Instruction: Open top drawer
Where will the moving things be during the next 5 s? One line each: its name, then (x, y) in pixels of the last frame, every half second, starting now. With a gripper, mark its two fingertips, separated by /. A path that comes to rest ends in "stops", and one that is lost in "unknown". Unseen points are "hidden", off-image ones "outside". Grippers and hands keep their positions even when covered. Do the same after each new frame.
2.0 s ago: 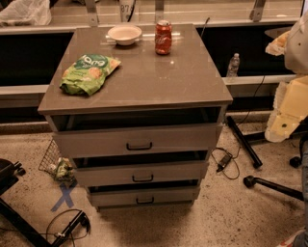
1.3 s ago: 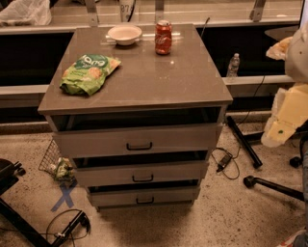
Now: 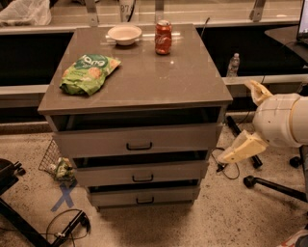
robot gripper: (247, 83)/(220, 160) (238, 87)/(213, 161) (229, 91)/(206, 163) (216, 97)/(196, 165) (196, 110)/(180, 169) (189, 113)/(174, 168) (182, 113)/(169, 162) (174, 119)/(166, 147) (170, 123)/(167, 137) (169, 126)/(166, 139) (169, 131)/(166, 143)

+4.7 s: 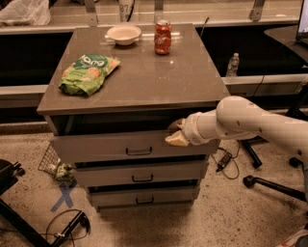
grey drawer with black handle: (137, 137) (137, 139) (137, 142) (138, 146) (137, 151) (137, 149) (137, 147) stops
robot gripper: (169, 127)/(166, 140) (169, 132)/(166, 145) (169, 137)/(167, 150) (172, 144)/(169, 156) (173, 153)/(170, 165) (173, 151)/(170, 163) (174, 143)/(173, 151) (178, 133)/(178, 137) (183, 123)/(183, 128) (181, 126)/(180, 130) (176, 127)/(175, 131)

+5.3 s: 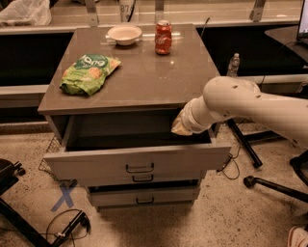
grey drawer with black handle: (137, 145) (138, 147) (138, 152) (138, 158) (138, 169) stops
robot gripper: (173, 127)/(172, 131) (172, 136)/(172, 140) (174, 144)/(173, 149) (175, 154)/(174, 158) (176, 161)/(175, 165) (175, 161)/(174, 165) (178, 151)/(174, 176) (184, 139)/(175, 186) (180, 144)/(174, 182) (178, 160)/(176, 177) (182, 181)/(182, 186)

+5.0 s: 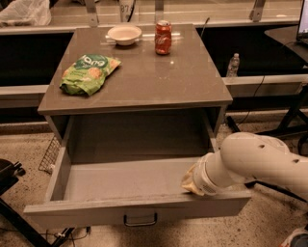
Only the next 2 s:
grey drawer with black handle: (138, 171) (138, 178) (138, 181) stops
robot gripper: (182, 181)/(182, 186) (182, 193)/(182, 198) (183, 195)/(181, 204) (184, 192)/(181, 208) (185, 190)/(180, 211)

